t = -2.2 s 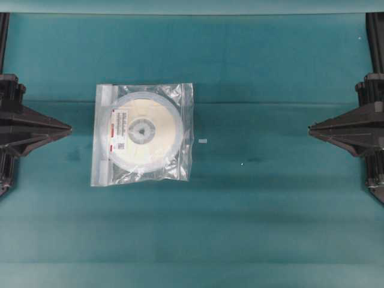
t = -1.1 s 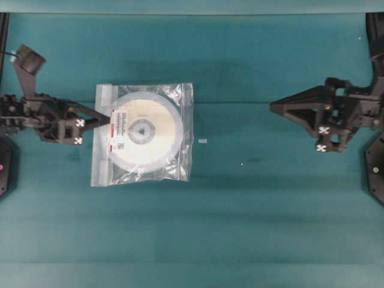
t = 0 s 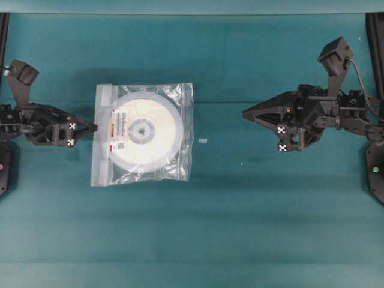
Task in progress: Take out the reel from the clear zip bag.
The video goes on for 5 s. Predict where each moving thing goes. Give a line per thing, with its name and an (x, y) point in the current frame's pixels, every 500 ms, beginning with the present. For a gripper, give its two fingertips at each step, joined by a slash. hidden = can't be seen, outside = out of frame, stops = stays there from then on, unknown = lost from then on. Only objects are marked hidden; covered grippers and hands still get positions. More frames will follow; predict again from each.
robot's left gripper: (85, 117)/(101, 128) (94, 118)/(109, 128) (99, 121)/(106, 125) (104, 123)/(104, 123) (104, 123)/(104, 123) (104, 123)/(104, 123) (104, 123)/(104, 123) (104, 123)/(104, 123) (103, 123)/(103, 123) (101, 124)/(101, 124) (98, 125)/(98, 125)
robot's right gripper: (247, 111)/(248, 110) (248, 111)/(248, 110) (248, 111)/(248, 110) (247, 124)/(249, 123) (221, 140)/(241, 128) (201, 135)/(223, 125) (184, 130)/(206, 120) (174, 133)/(197, 123) (166, 129)/(190, 121) (161, 133)/(186, 132) (163, 138)/(188, 136)

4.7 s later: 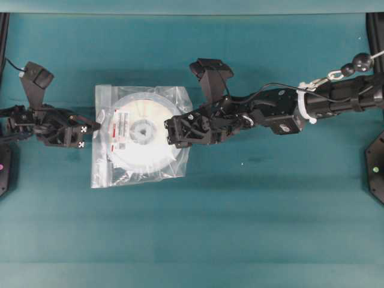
white component reel: (142, 133) (142, 134) (140, 133) (136, 131) (134, 131) (135, 133) (151, 135) (171, 137) (192, 139) (203, 140) (215, 140)
robot's right gripper: (161, 136)/(186, 134) (165, 137)/(190, 134) (159, 136)/(184, 133) (155, 130)/(176, 128) (161, 130)/(170, 129) (166, 133)/(170, 133) (183, 136)/(188, 136) (211, 139)/(213, 139) (230, 140)/(231, 140) (238, 141)/(240, 141) (251, 142)/(252, 142)

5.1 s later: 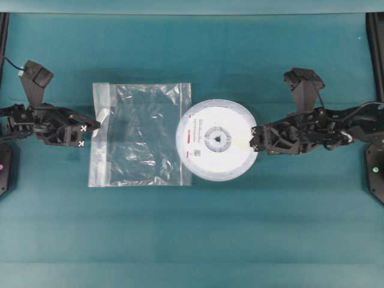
white component reel: (217, 140) (229, 139) (236, 140) stops
robot's left gripper: (101, 123)/(101, 123) (101, 123)/(101, 123) (101, 123)/(101, 123) (101, 123)/(101, 123) (101, 123)/(101, 123) (102, 123)/(102, 123) (100, 123)/(100, 123) (94, 118)/(105, 126) (90, 111)/(109, 125) (84, 99)/(95, 122) (76, 104)/(82, 137)
robot's right gripper: (254, 142)/(255, 142) (266, 142)/(267, 142) (272, 143)/(274, 143) (273, 143)/(274, 143) (273, 143)/(275, 143) (261, 142)/(284, 145) (268, 143)/(292, 145) (272, 138)/(292, 137) (271, 136)/(289, 129) (281, 128)/(292, 114) (294, 135)/(299, 107)

